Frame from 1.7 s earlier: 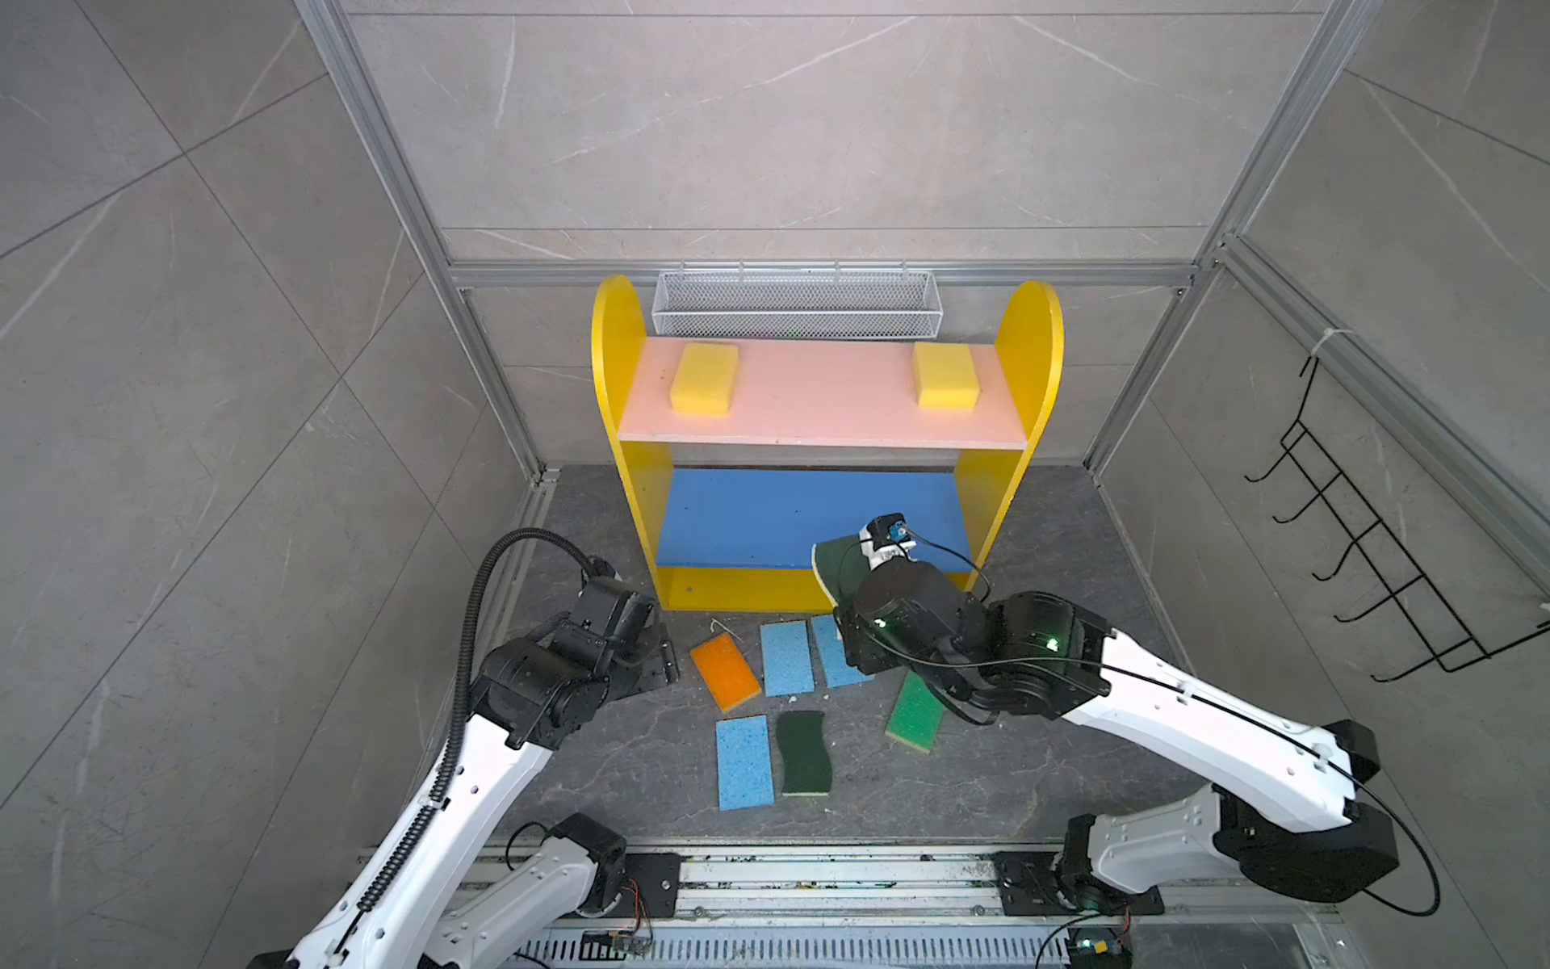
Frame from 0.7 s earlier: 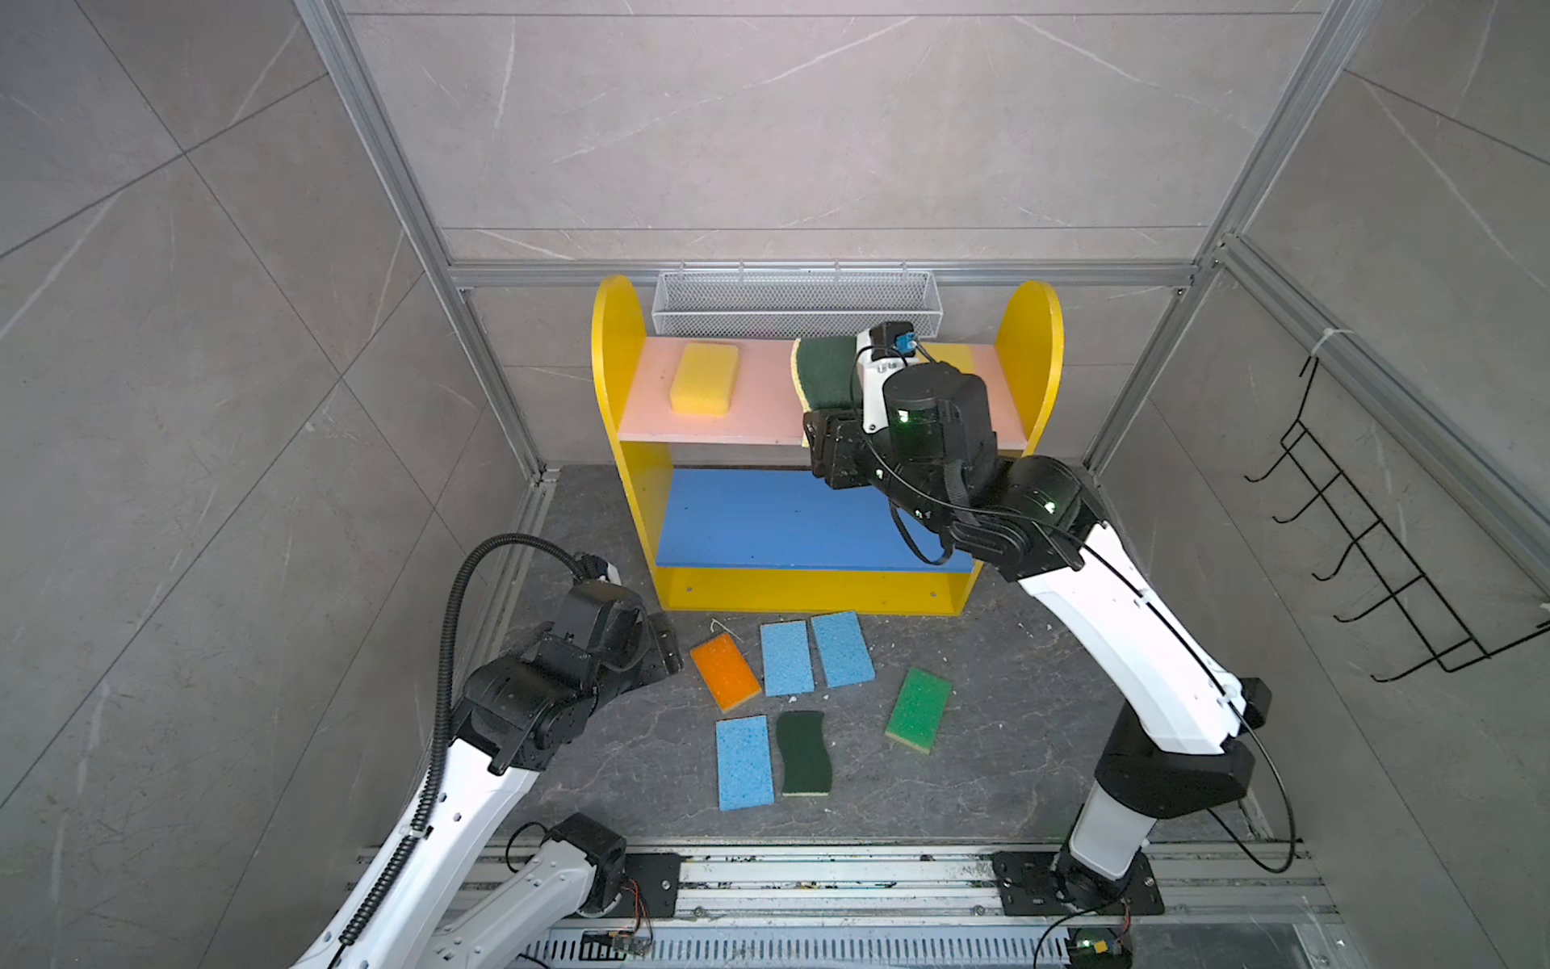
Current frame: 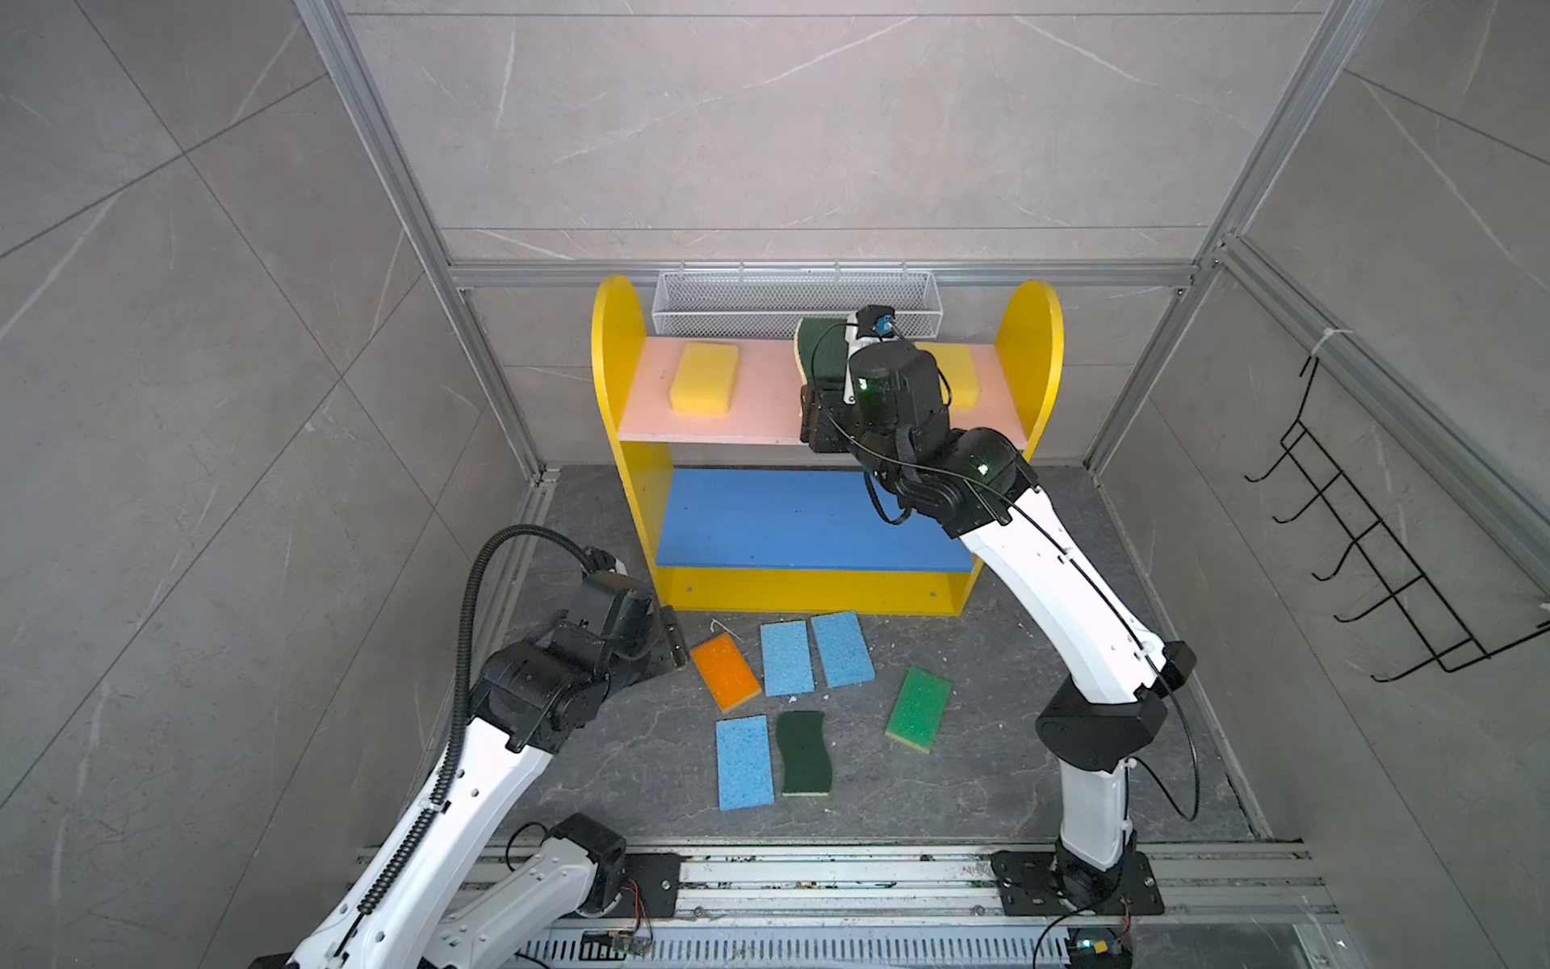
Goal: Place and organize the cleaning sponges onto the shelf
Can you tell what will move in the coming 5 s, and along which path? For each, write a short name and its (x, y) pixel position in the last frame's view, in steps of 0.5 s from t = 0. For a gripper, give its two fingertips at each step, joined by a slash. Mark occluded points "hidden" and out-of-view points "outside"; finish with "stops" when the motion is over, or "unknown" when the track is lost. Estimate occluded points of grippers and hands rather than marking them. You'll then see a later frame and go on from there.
dark green and yellow wavy sponge: (826, 354) (826, 357) (823, 365) (816, 377) stops
robot's right gripper: (804, 391)/(853, 391) (803, 392)/(852, 392) (802, 387)/(855, 388) (801, 390)/(853, 391) (797, 392)/(844, 394) (816, 387)/(861, 395) (802, 374)/(851, 391) (804, 379)/(856, 394) (838, 391)/(891, 397) (817, 411)/(870, 406) (818, 417)/(868, 410)

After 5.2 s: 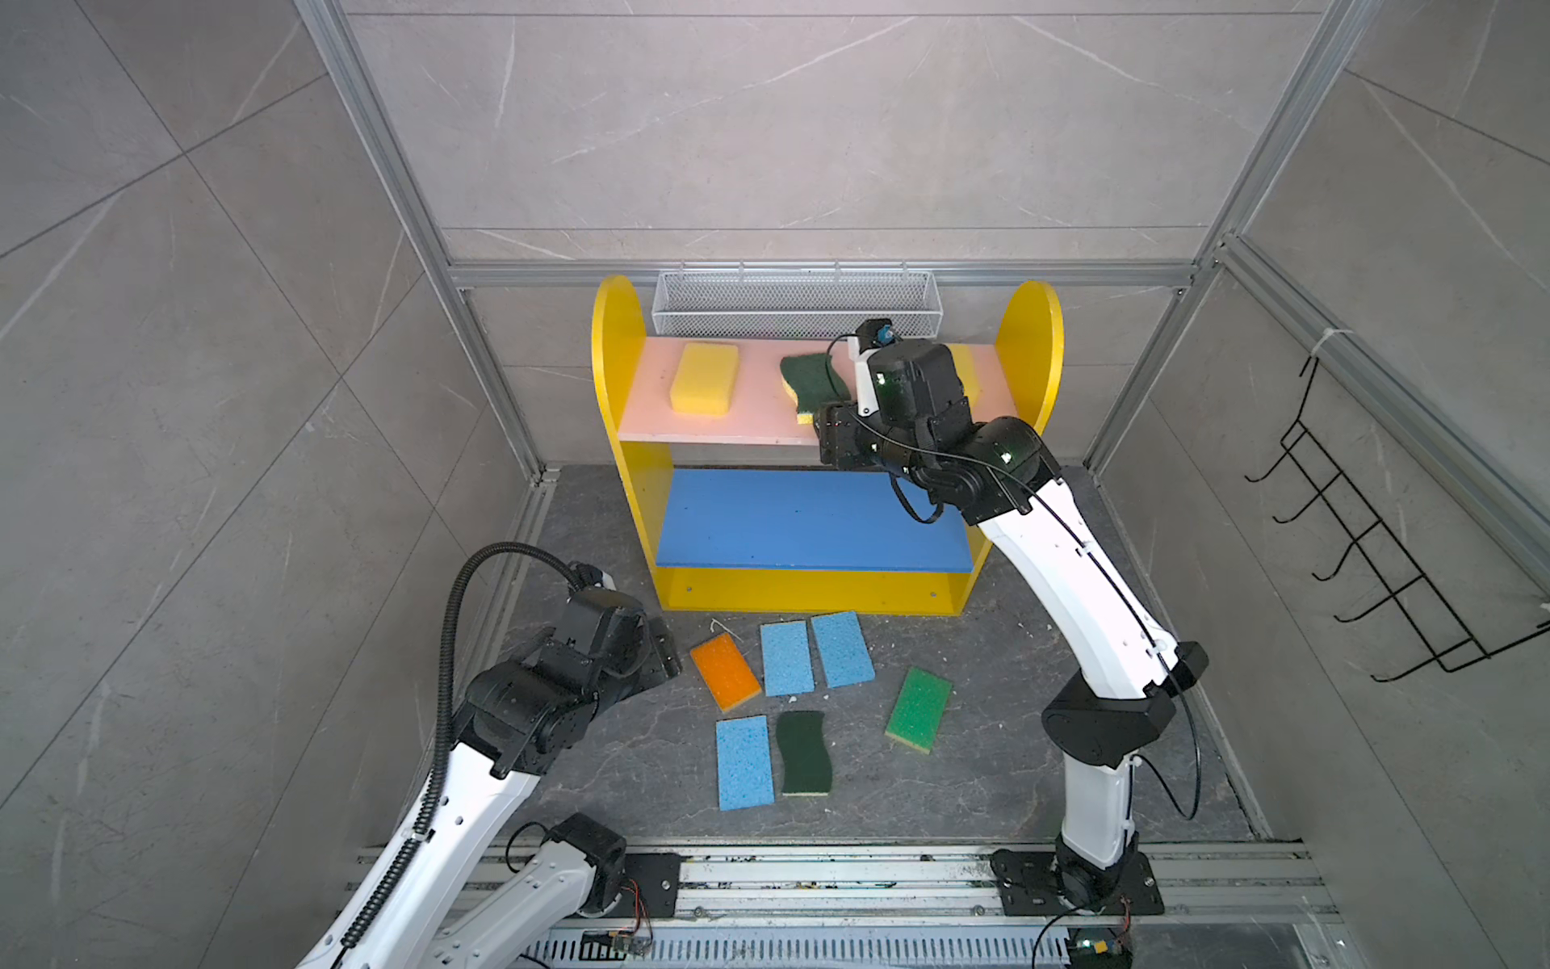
robot's left gripper: (623, 660)/(673, 640) (623, 660)/(673, 640) (623, 660)/(673, 640) (625, 659)/(674, 639) (624, 614)/(673, 597) (664, 501)/(718, 495) (757, 421)/(813, 426) (761, 389)/(816, 388) (772, 388)/(823, 381) (777, 373)/(825, 362) (784, 367)/(830, 353)
robot's right gripper: (815, 419)/(864, 412) (805, 414)/(852, 407) (798, 407)/(841, 402) (799, 405)/(843, 401) (858, 424)/(914, 416) (942, 497)/(1004, 480) (950, 602)/(1002, 587) (957, 623)/(1007, 609) stops

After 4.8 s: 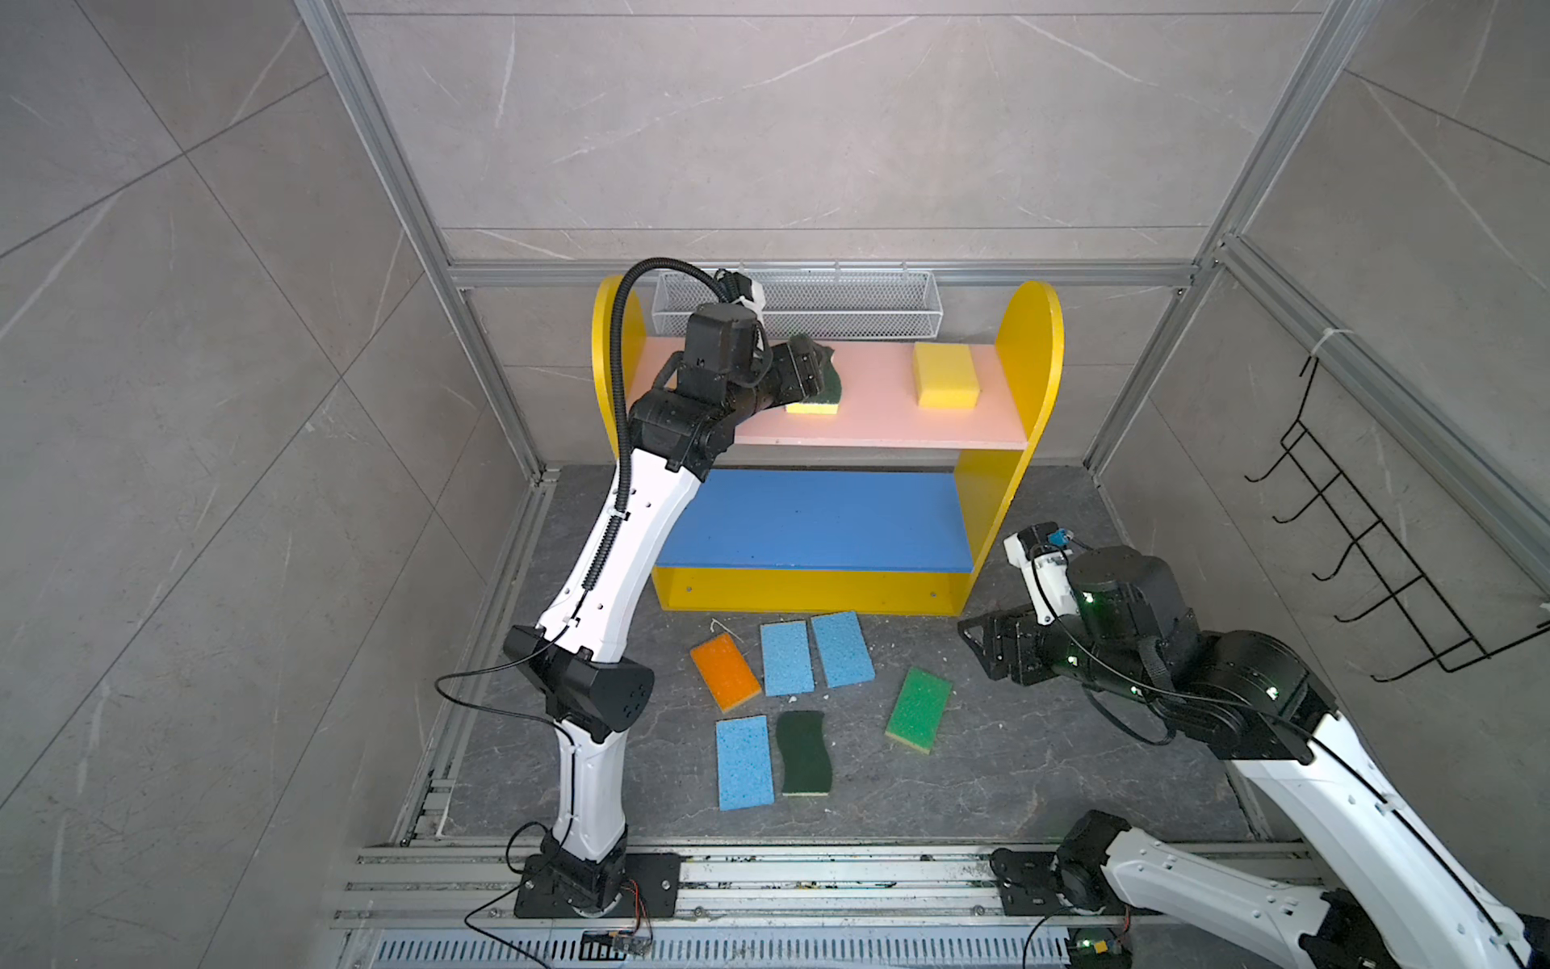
robot's left gripper: (780, 368)/(826, 354) (791, 368)/(836, 354) (799, 369)/(843, 355) (788, 395)/(838, 385) (774, 414)/(824, 407) (784, 422)/(832, 421) (775, 416)/(824, 417) (780, 410)/(828, 411) (791, 405)/(839, 406) (781, 420)/(833, 422) (788, 414)/(847, 415)

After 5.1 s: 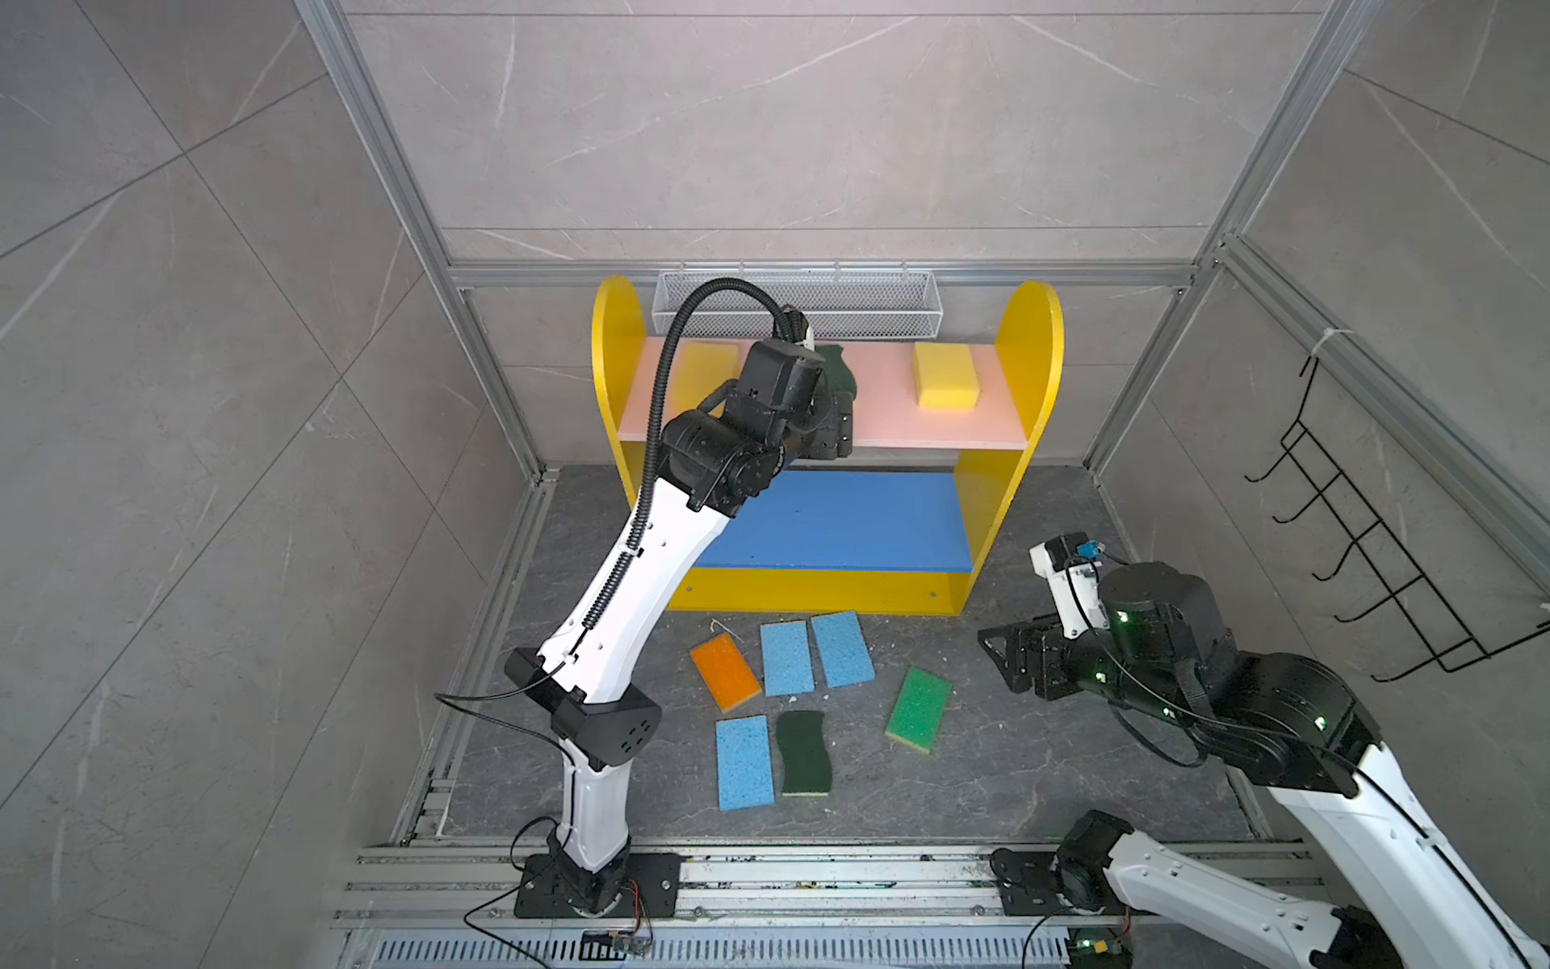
robot's left gripper: (790, 414)/(848, 415) (803, 422)/(858, 425) (743, 461)/(796, 465) (699, 522)/(746, 527) (690, 529)/(730, 534) (668, 533)/(709, 538) (672, 532)/(713, 537) (668, 531)/(710, 535) (669, 531)/(710, 535) (668, 531)/(710, 535) (653, 527)/(697, 530)
robot's right gripper: (980, 636)/(1033, 622) (976, 615)/(1016, 604) (929, 521)/(947, 517) (870, 440)/(886, 439) (866, 409)/(879, 408) (864, 396)/(875, 395) (863, 396)/(874, 395) (859, 397)/(869, 396) (856, 398)/(866, 397) (850, 401)/(861, 400) (878, 415)/(891, 414)

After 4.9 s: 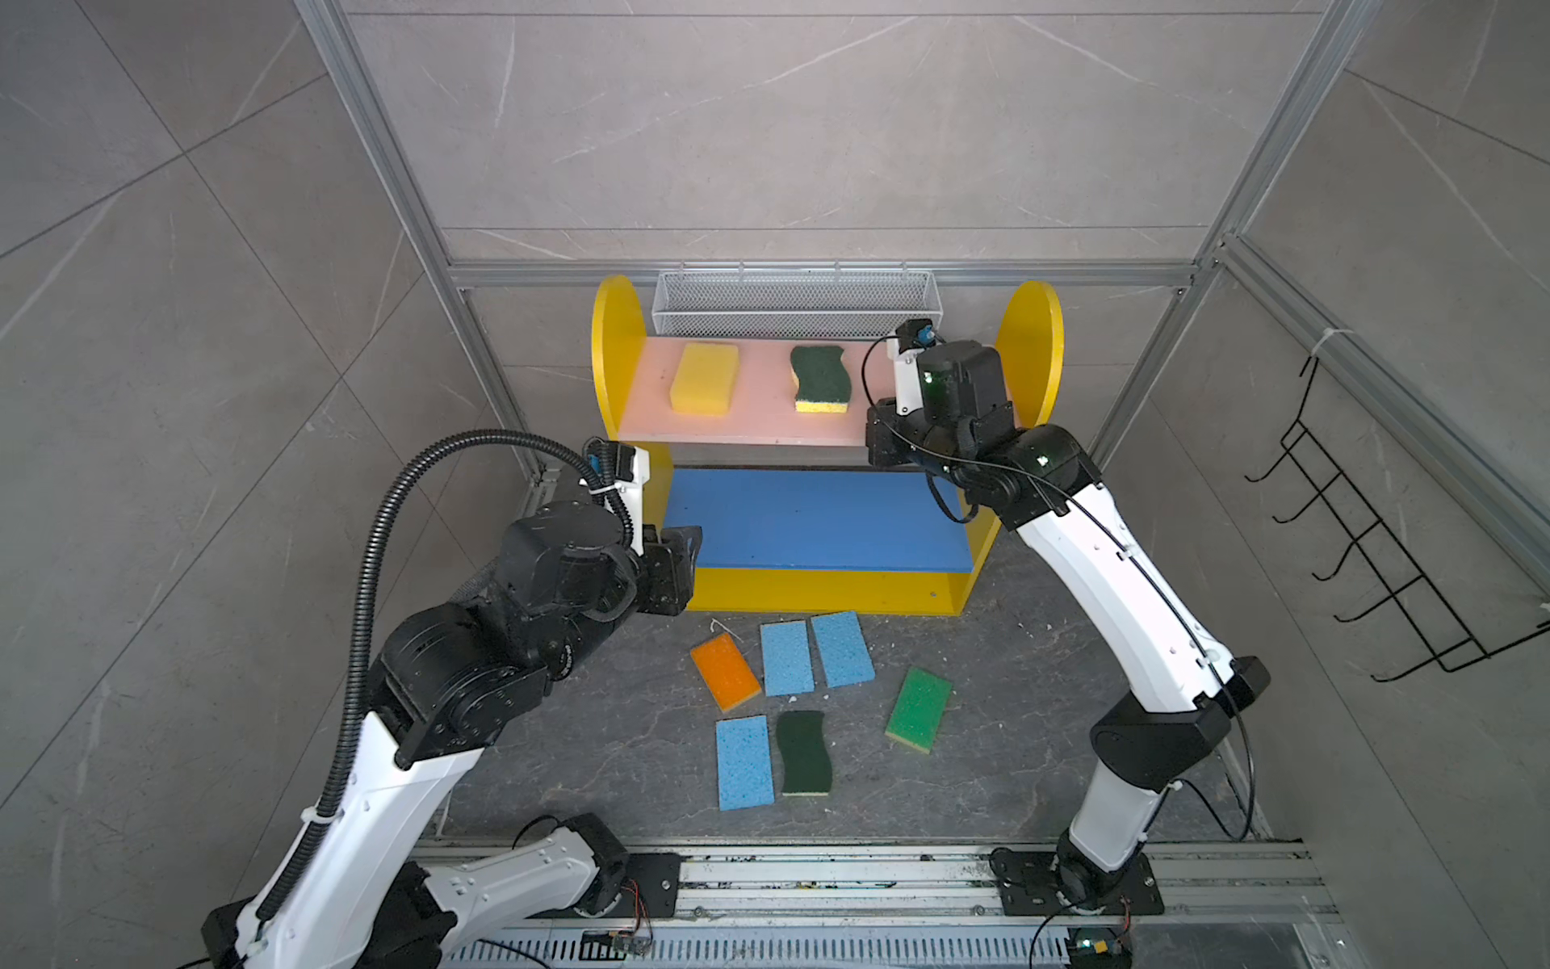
orange sponge: (724, 671) (724, 671) (724, 671) hidden hidden hidden hidden hidden hidden (702, 618) (719, 567)
robot's left gripper: (659, 531)/(701, 534) (600, 532)/(659, 531) (643, 661)/(694, 659) (672, 705)/(721, 696) (712, 697)/(762, 688) (707, 697)/(757, 687) (706, 694)/(756, 680) (704, 697)/(752, 678) (705, 692)/(743, 678) (691, 666)/(733, 662) (703, 604)/(746, 608)
robot's right gripper: (869, 413)/(880, 411) (921, 465)/(950, 458) (943, 648)/(990, 639) (957, 730)/(1005, 735) (945, 726)/(993, 734) stops

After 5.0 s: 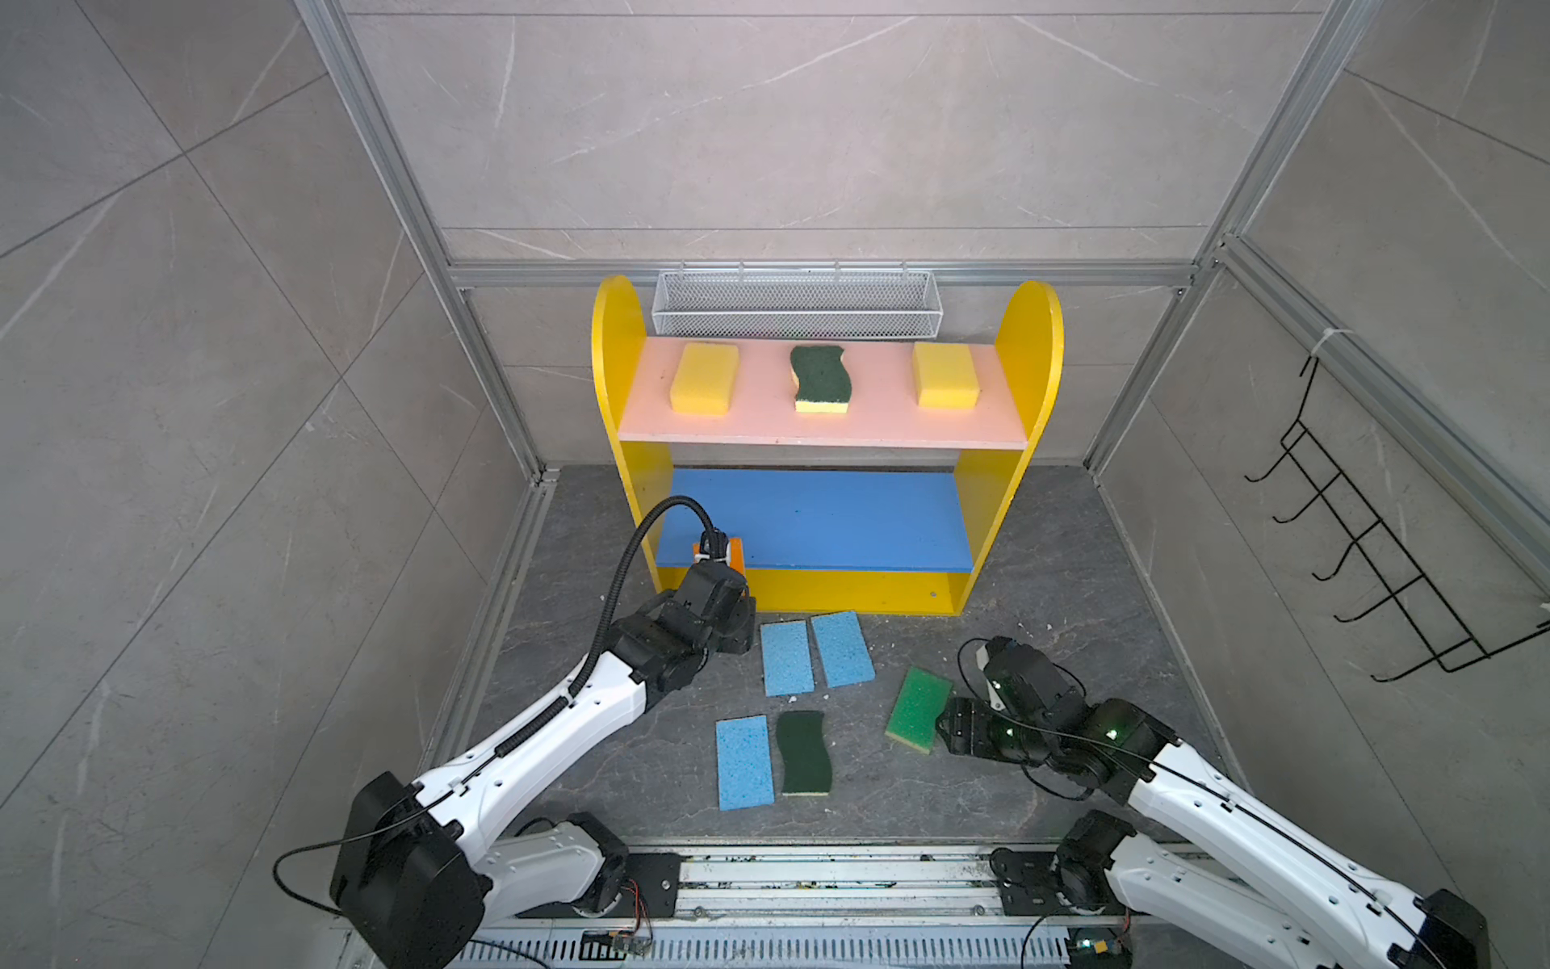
orange sponge: (719, 567) (711, 525) (710, 503) (712, 498) (711, 501) (710, 506) (710, 508) hidden hidden hidden hidden
robot's left gripper: (703, 604)/(746, 608) (693, 550)/(736, 554) (699, 544)/(739, 548) (705, 528)/(745, 533) (699, 532)/(741, 537) stops

